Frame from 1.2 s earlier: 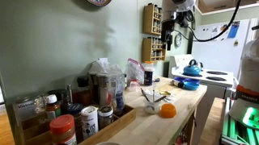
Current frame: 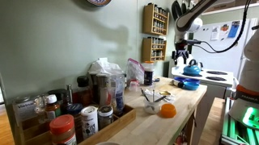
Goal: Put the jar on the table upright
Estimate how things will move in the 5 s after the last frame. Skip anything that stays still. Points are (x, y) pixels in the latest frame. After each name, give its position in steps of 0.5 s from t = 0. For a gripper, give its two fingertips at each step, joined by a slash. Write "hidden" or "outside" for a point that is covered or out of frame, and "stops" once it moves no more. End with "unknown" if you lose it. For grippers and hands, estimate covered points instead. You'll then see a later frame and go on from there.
spice jar with black lid: (178, 84) (178, 84) (178, 84) (178, 84) (178, 84) (177, 84) (177, 84) (176, 83) (178, 80) (182, 75) (183, 75)
gripper: (185, 64)/(177, 65) (185, 69)/(176, 69) (184, 74)/(176, 74) (183, 80)/(174, 79) (183, 83)/(175, 83) (181, 83)/(174, 83) (181, 84)/(173, 84) (179, 86)/(175, 86) (184, 80)/(181, 82) (189, 74)/(188, 75) (190, 74)/(190, 75)

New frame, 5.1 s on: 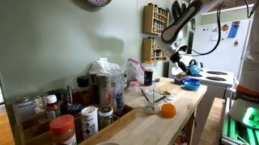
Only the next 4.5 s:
spice jar with black lid: (183, 75) (185, 79) (186, 80) (187, 80) (186, 81) (186, 83) (185, 85) (183, 87) stops
gripper: (190, 74)/(190, 75) (189, 77)/(191, 80) (189, 73)/(192, 75) (191, 74)/(194, 76) (188, 75)/(192, 77) (187, 76)/(191, 78) (187, 79)/(191, 81) (185, 80)/(189, 82) (184, 82)/(189, 85) (181, 80)/(187, 84)

